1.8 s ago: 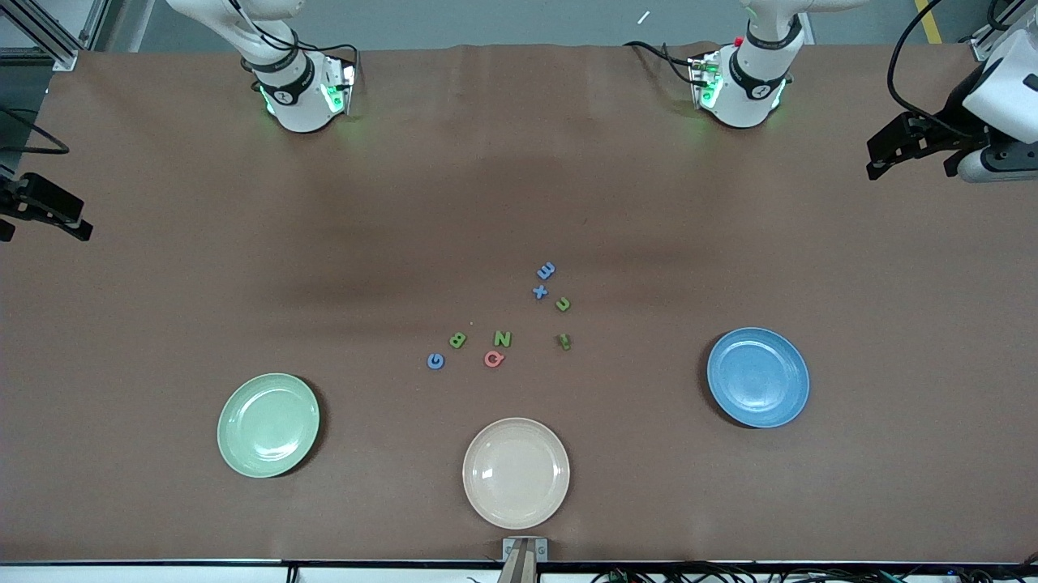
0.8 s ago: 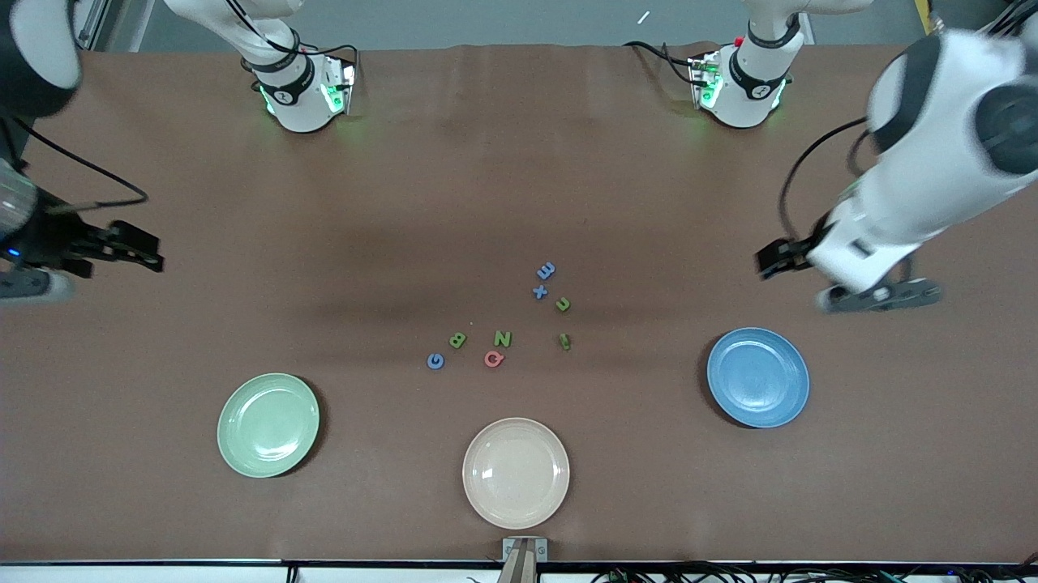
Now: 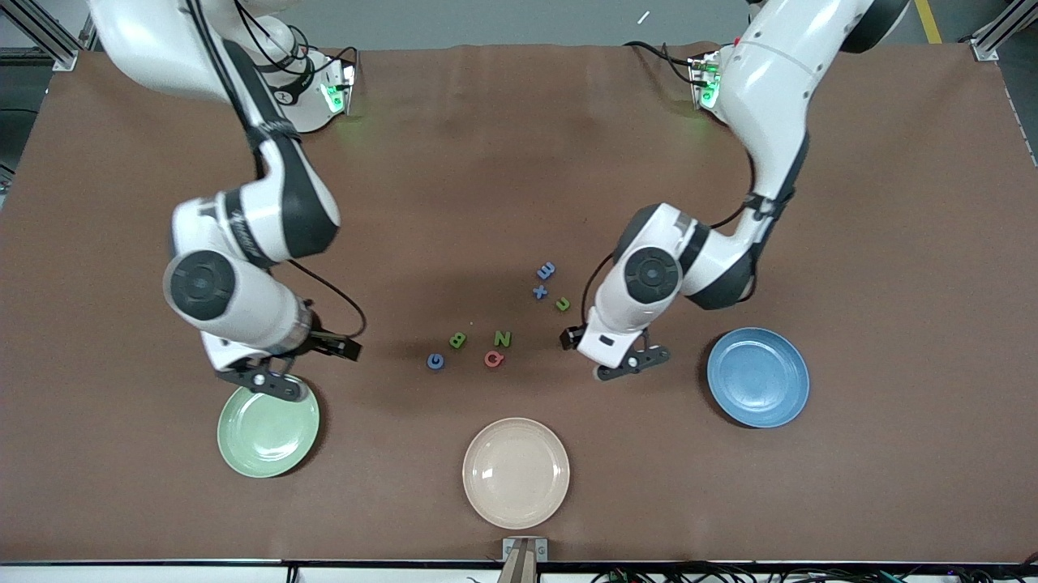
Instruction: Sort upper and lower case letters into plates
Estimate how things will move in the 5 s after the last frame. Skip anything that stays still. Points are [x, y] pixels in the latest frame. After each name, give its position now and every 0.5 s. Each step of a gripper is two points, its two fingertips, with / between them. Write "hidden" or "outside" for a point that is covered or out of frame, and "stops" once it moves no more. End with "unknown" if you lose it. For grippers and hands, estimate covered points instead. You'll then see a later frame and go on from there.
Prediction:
blue letter G: [435, 361] hidden hidden hidden hidden hidden hidden hidden [271, 416] stops
green letter p: [563, 340] hidden hidden hidden hidden hidden [749, 364] [749, 364] [749, 364] [749, 364] hidden
robot's left gripper: [574, 345]/[614, 332] [555, 340]/[579, 329] [560, 344]/[568, 340] [623, 371]/[628, 369] [735, 375]/[739, 373] [719, 373]/[746, 360] [594, 338]/[635, 321] [559, 317]/[588, 298] [553, 310]/[577, 292] [561, 306]/[570, 299] [642, 352]/[651, 343]
robot's right gripper: [302, 339]/[350, 354] [392, 362]/[430, 381] [411, 356]/[447, 375] [421, 356]/[449, 371] [429, 361]/[442, 368] [375, 372]/[390, 377] [281, 402]/[299, 402] [247, 418]/[278, 418] [336, 392]/[376, 401] [426, 346]/[460, 362] [449, 332]/[471, 345]

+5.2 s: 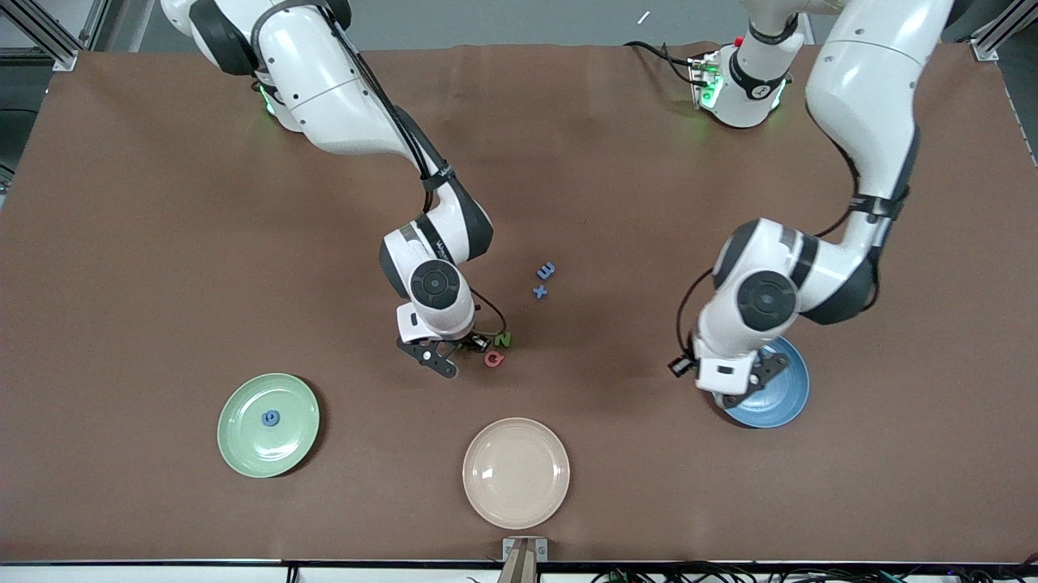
robot's left gripper: [682, 363]/[692, 355] [736, 369]/[747, 362] [708, 369]/[742, 350] [601, 323]/[643, 308] [532, 295]/[571, 288] [522, 292]/[552, 290] [527, 294]/[551, 290] [537, 300]/[550, 298] [633, 368]/[647, 363] [747, 382]/[762, 378] [776, 379]/[815, 370]
robot's right gripper: [453, 334]/[471, 345] [441, 342]/[451, 347] [336, 375]/[350, 376] [257, 405]/[272, 405] [257, 404]/[299, 402] [358, 378]/[396, 386] [409, 367]/[444, 380] [431, 364]/[465, 377] [446, 360]/[480, 373] [486, 333]/[520, 340] [497, 337]/[514, 341]

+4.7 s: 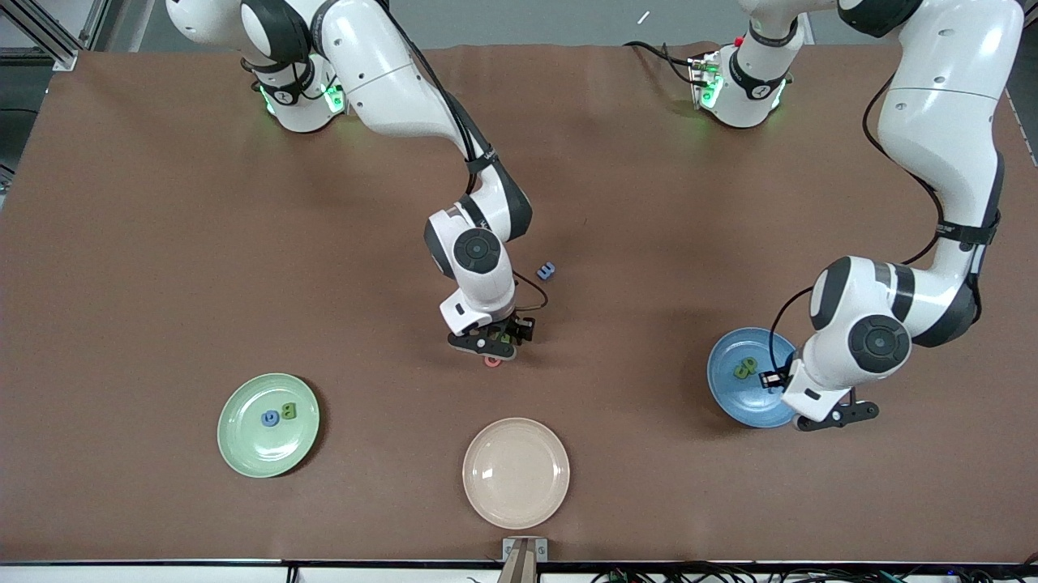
green letter N: [503, 338] [477, 350] [450, 362] hidden hidden [248, 429] stops
blue letter m: [547, 270] [547, 270] [547, 270] hidden hidden hidden hidden hidden hidden hidden [757, 392]
robot's left gripper: [772, 382]/[794, 377] [730, 362]/[776, 350] [604, 320]/[645, 303] [531, 296]/[560, 276] [535, 286]/[556, 263] [539, 279]/[558, 258] [540, 275]/[551, 263] [573, 335]/[585, 321] [690, 389]/[705, 377] [758, 394]/[780, 382] [773, 379]/[824, 362]
robot's right gripper: [488, 334]/[519, 340] [498, 338]/[513, 340] [450, 353]/[465, 356] [332, 396]/[349, 396] [240, 421]/[258, 418] [249, 421]/[292, 413] [341, 399]/[381, 403] [414, 373]/[448, 390] [466, 357]/[496, 375] [481, 356]/[505, 370] [494, 355]/[508, 363]

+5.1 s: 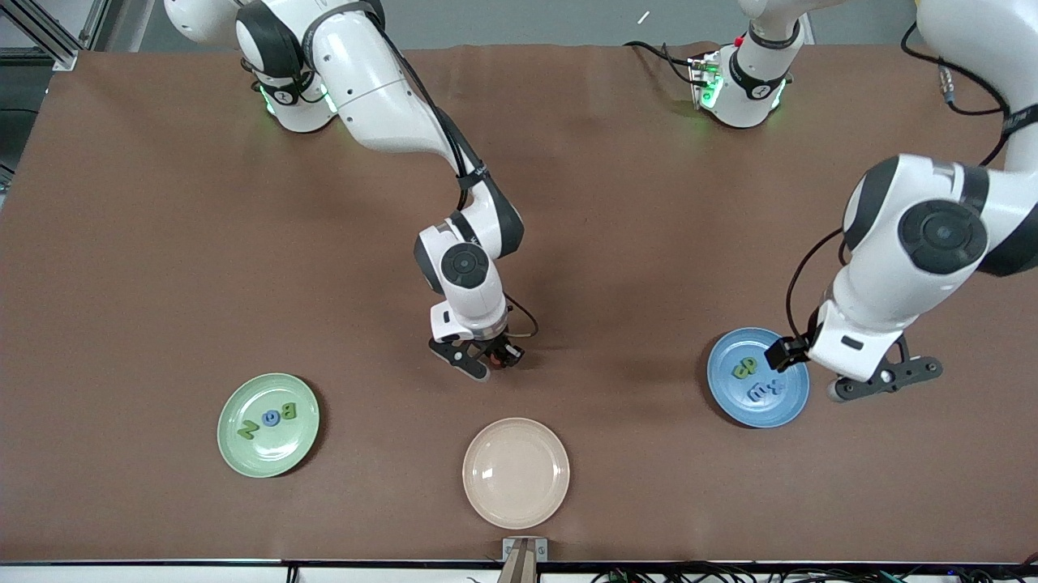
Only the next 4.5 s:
red letter Q: [495, 358] hidden hidden hidden [269, 449] stops
robot's left gripper: [780, 369]/[835, 354] [806, 332]/[867, 315] [835, 316]/[898, 300] [835, 295]/[900, 280] [828, 289]/[892, 275] [842, 255]/[909, 242] [843, 237]/[910, 226] [875, 232]/[944, 222] [871, 228]/[940, 219] [865, 210]/[933, 205]
robot's right gripper: [492, 354]/[506, 363] [410, 373]/[428, 379] [307, 403]/[328, 403] [242, 434]/[267, 432] [227, 443]/[279, 438] [179, 425]/[240, 418] [90, 348]/[157, 342] [32, 264]/[104, 263] [41, 207]/[113, 205] [48, 199]/[119, 197]

